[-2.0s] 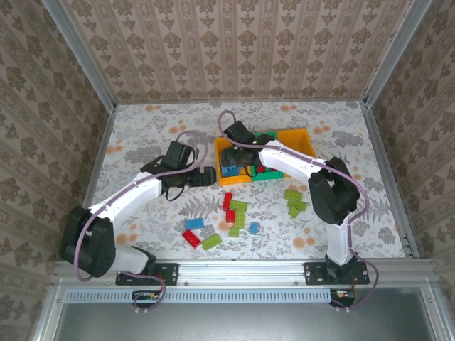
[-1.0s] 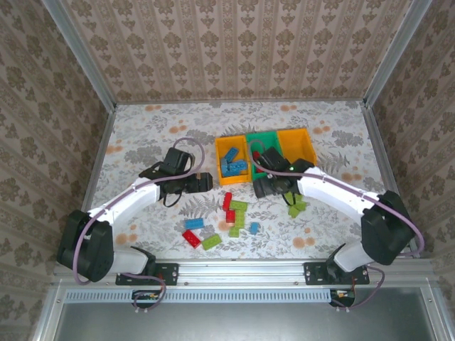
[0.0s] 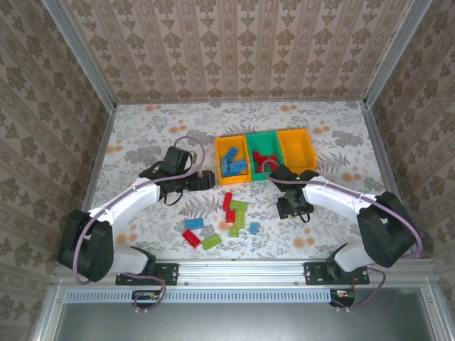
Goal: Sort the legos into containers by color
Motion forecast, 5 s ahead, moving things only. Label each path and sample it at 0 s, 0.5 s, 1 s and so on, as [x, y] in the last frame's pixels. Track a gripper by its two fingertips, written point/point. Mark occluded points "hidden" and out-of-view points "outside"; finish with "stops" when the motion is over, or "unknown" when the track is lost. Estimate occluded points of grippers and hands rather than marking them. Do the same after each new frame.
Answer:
orange bin for blue bricks: [232, 160] [232, 160] [232, 160] [232, 160] [232, 160] [232, 160] [229, 159] [225, 157] [221, 156] stops
green bin: [264, 156] [264, 156] [264, 156] [264, 156] [264, 156] [264, 156] [262, 156] [258, 156] [254, 156] stops
orange bin for green bricks: [296, 152] [296, 152] [296, 152] [296, 152] [296, 152] [296, 152] [294, 153] [290, 154] [287, 155] stops
long red brick: [227, 201] [227, 201] [227, 201] [227, 201] [227, 201] [227, 201] [226, 202] [226, 203] [225, 204] [233, 189] [242, 173]
robot's left gripper: [188, 182]/[211, 180] [188, 183]/[211, 181] [188, 183]/[211, 181] [188, 185]/[210, 183] [191, 187]/[214, 187] [205, 193]/[227, 198] [217, 194]/[236, 199] [222, 197]/[233, 200] [224, 200]/[230, 201] [223, 189]/[228, 190] [240, 156]/[245, 156]
robot's right gripper: [286, 213]/[301, 210] [287, 217]/[296, 215] [282, 196]/[289, 195] [295, 157]/[301, 158] [292, 153]/[301, 154] [291, 155]/[305, 158] [289, 163]/[307, 166] [273, 162]/[290, 164] [265, 166]/[274, 166] [257, 166]/[272, 166] [270, 176]/[290, 176]

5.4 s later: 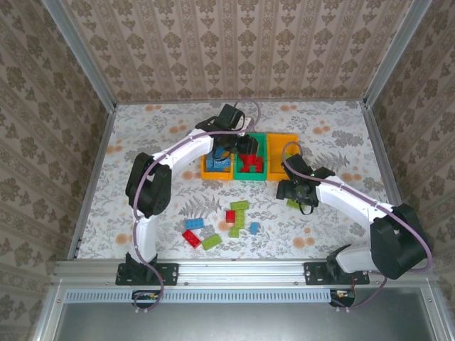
robot's left gripper: [248, 149]/[255, 150] [234, 152]/[255, 154] [226, 156]/[247, 159] [220, 162]/[242, 165] [213, 174]/[235, 177] [217, 201]/[238, 205] [222, 213]/[238, 216] [223, 217]/[232, 218] [220, 208]/[227, 209] [238, 151]/[245, 152] [244, 152]/[251, 153]
robot's right gripper: [284, 194]/[306, 198] [283, 193]/[305, 199] [285, 192]/[299, 196] [284, 171]/[299, 175] [278, 157]/[294, 160] [275, 156]/[295, 159] [276, 154]/[296, 158] [278, 157]/[298, 161] [282, 163]/[302, 167] [288, 187]/[309, 193] [282, 195]/[305, 204]

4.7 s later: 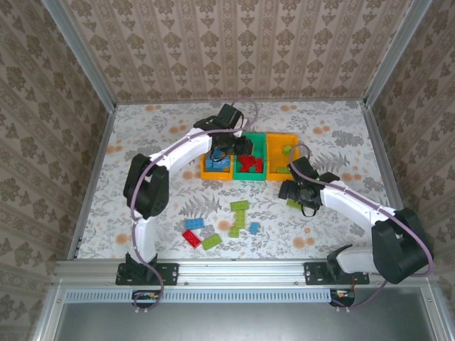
long green brick: [296, 204] hidden [291, 212] [291, 210] [291, 208] [287, 181] hidden [285, 160] [285, 160] hidden hidden
long blue brick: [193, 223] [193, 223] [193, 223] [193, 223] [193, 223] [193, 223] [193, 223] [193, 223] [193, 223] [195, 219] [197, 211]
robot's left gripper: [242, 151]/[249, 152] [243, 152]/[253, 152] [239, 151]/[257, 153] [233, 150]/[255, 153] [221, 153]/[243, 158] [201, 177]/[224, 182] [183, 202]/[208, 202] [178, 218]/[203, 214] [183, 225]/[205, 220] [185, 224]/[201, 222] [189, 212]/[204, 210]
robot's right gripper: [286, 194]/[307, 200] [282, 199]/[305, 207] [282, 199]/[304, 207] [284, 206]/[304, 214] [289, 211]/[297, 214] [283, 163]/[291, 165] [281, 156]/[291, 157] [277, 156]/[292, 157] [278, 155]/[295, 157] [278, 158]/[297, 160] [271, 174]/[290, 174]

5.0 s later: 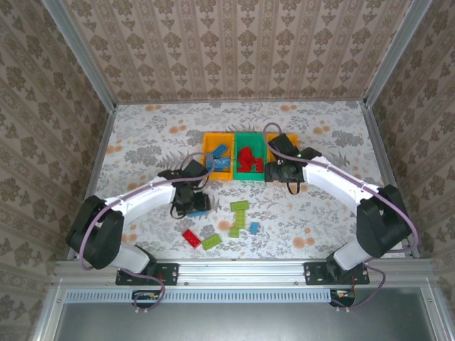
long blue brick: [197, 211] [212, 151] [218, 150] [222, 148] [222, 147] [222, 147] [222, 146] [222, 146] [222, 146] hidden hidden
small blue brick: [254, 228] [254, 228] hidden hidden hidden hidden hidden hidden hidden hidden [220, 154]
robot's left gripper: [189, 211]/[204, 209] [201, 150]/[216, 149] [208, 144]/[223, 142] [205, 143]/[227, 139] [201, 150]/[223, 147] [197, 153]/[219, 150] [194, 155]/[217, 151] [190, 157]/[213, 153] [183, 166]/[205, 161] [175, 180]/[198, 175] [171, 192]/[194, 187]
robot's right gripper: [271, 175]/[289, 175] [259, 207]/[277, 204] [252, 221]/[270, 213] [248, 232]/[264, 218] [247, 237]/[258, 224] [250, 236]/[259, 223] [252, 233]/[257, 225] [250, 216]/[256, 210] [230, 164]/[237, 162] [216, 150]/[223, 151] [212, 147]/[227, 149]

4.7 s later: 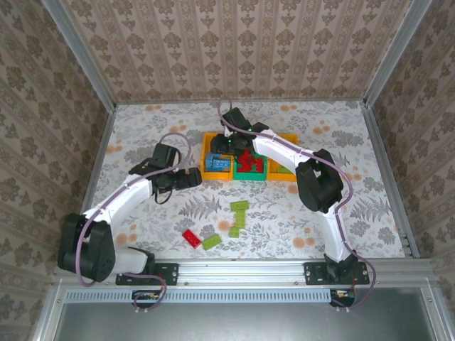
long red brick: [191, 238] [191, 238] [191, 238] [191, 238] [190, 240] [202, 203] [231, 155] [255, 145] [255, 153] stops
robot's left gripper: [174, 184]/[197, 179] [171, 207]/[194, 201] [177, 230]/[199, 216] [181, 242]/[201, 228] [184, 243]/[193, 237] [188, 215]/[195, 210] [233, 141]/[241, 140] [253, 140]/[263, 140] [242, 140]/[263, 140] [212, 141]/[234, 140] [196, 154]/[219, 151]
robot's right gripper: [214, 149]/[224, 150] [212, 148]/[228, 150] [213, 143]/[230, 144] [223, 152]/[241, 154] [236, 149]/[253, 151] [248, 158]/[267, 160] [271, 190]/[289, 193] [276, 192]/[293, 197] [255, 205]/[273, 205] [233, 218]/[251, 216] [240, 220]/[248, 218]

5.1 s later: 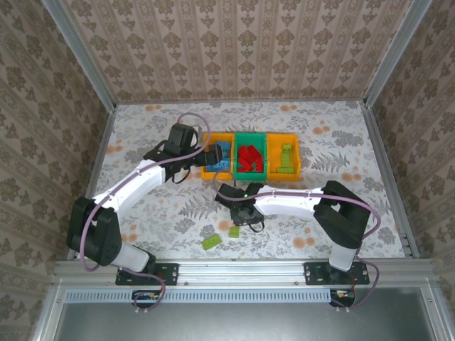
robot's left gripper: [195, 156]/[218, 153] [186, 174]/[209, 173] [189, 200]/[212, 205] [193, 226]/[214, 233] [199, 235]/[218, 246] [201, 235]/[217, 246] [206, 236]/[214, 243] [211, 231]/[217, 235] [258, 170]/[263, 173] [280, 154]/[285, 156] [279, 148]/[290, 149]
robot's right gripper: [242, 218]/[249, 217] [280, 169]/[288, 171] [278, 154]/[286, 155] [276, 159]/[288, 160] [275, 160]/[288, 161] [275, 161]/[289, 162] [275, 160]/[289, 161] [277, 157]/[291, 159] [290, 175]/[304, 179] [294, 194]/[308, 199] [282, 201]/[297, 204]

